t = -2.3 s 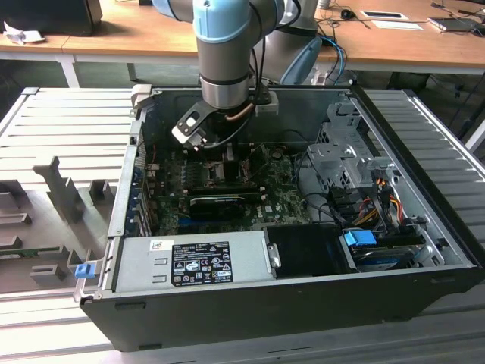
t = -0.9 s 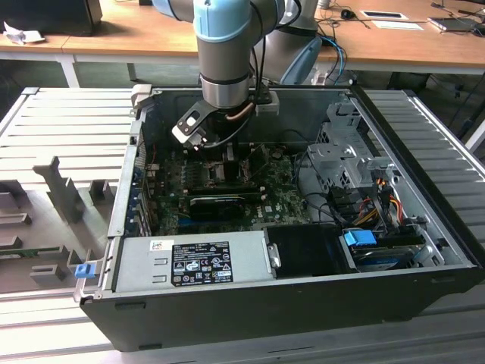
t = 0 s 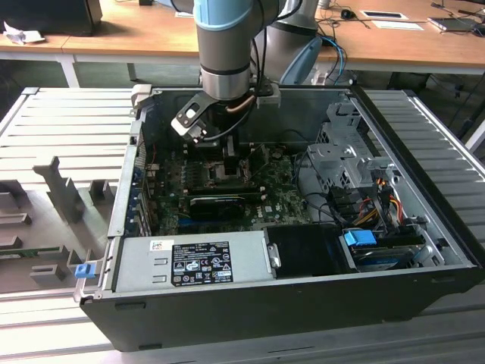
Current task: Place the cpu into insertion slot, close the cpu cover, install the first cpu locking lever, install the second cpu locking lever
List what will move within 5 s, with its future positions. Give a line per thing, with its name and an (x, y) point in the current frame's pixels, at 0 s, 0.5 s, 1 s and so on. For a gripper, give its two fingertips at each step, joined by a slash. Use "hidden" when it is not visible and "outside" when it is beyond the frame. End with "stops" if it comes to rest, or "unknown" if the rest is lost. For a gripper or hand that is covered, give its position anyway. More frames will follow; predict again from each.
gripper: (237, 183)/(236, 172) (237, 173)/(237, 173) (240, 172)/(240, 172) (240, 168)/(240, 168) (243, 168)/(243, 168) (244, 163)/(244, 163) (245, 160)/(245, 159) (250, 158)/(250, 158) (259, 158)/(259, 157) (266, 157)/(266, 157) (268, 157)/(268, 156)

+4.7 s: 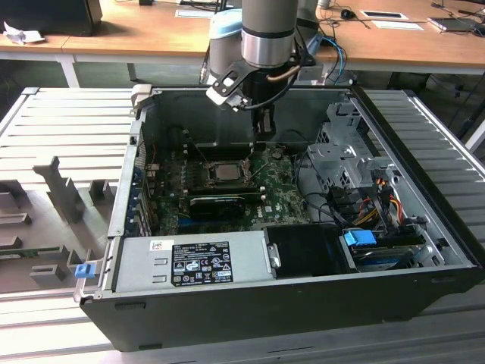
metal CPU socket cover: (257, 162) (257, 162) (257, 162) (257, 162) (256, 161) (256, 161) (255, 161) (252, 160) (249, 160) (244, 161) (234, 168)
gripper: (267, 157)/(267, 157) (270, 156)/(270, 156) (277, 156)/(277, 156) (284, 158)/(284, 157) (286, 160)/(286, 160) (283, 163)/(283, 163) (278, 163)/(278, 163) (273, 164)/(273, 163) (268, 164)/(268, 164) (262, 164)/(262, 164) (257, 164)/(257, 164)

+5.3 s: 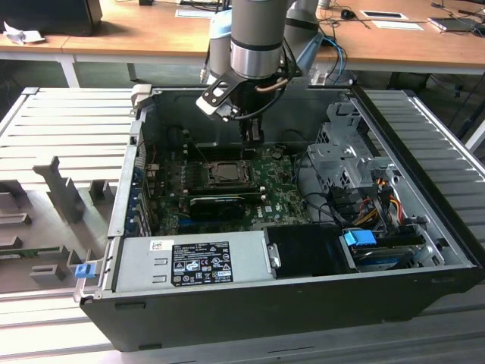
gripper: (254, 165)/(254, 165) (252, 169)/(252, 168) (239, 170)/(239, 169) (235, 169)/(235, 169) (232, 169)/(232, 169) (232, 167)/(232, 166) (232, 162)/(232, 162) (233, 155)/(233, 155) (233, 149)/(233, 149) stops

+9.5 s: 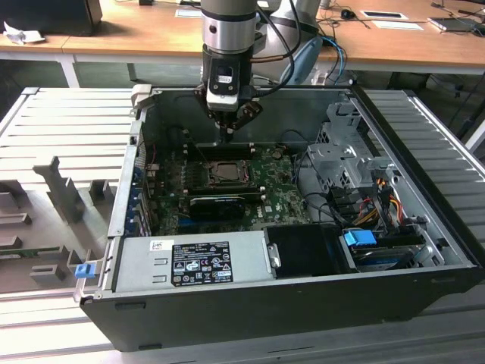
gripper: (233, 148)/(232, 148) (233, 148)/(232, 148) (233, 148)/(232, 148) (232, 148)/(232, 148) (232, 148)/(232, 148) (232, 148)/(232, 148) (232, 148)/(232, 148) (232, 149)/(231, 149) (232, 149)/(231, 149) (228, 151)/(228, 151) (223, 155)/(222, 155)

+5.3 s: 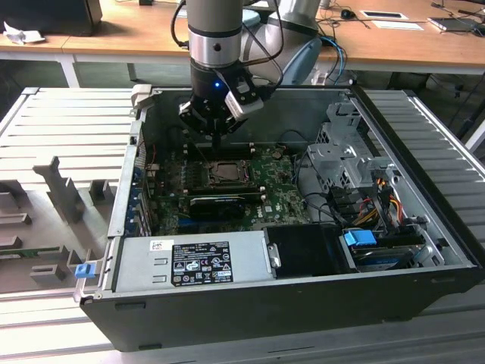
gripper: (222, 157)/(222, 157) (221, 159)/(220, 159) (213, 159)/(213, 159) (208, 156)/(208, 156) (203, 156)/(202, 156) (195, 156)/(195, 156) (191, 157)/(191, 157) (191, 156)/(190, 156) (190, 154)/(190, 154) (191, 153)/(191, 153) (198, 153)/(198, 153)

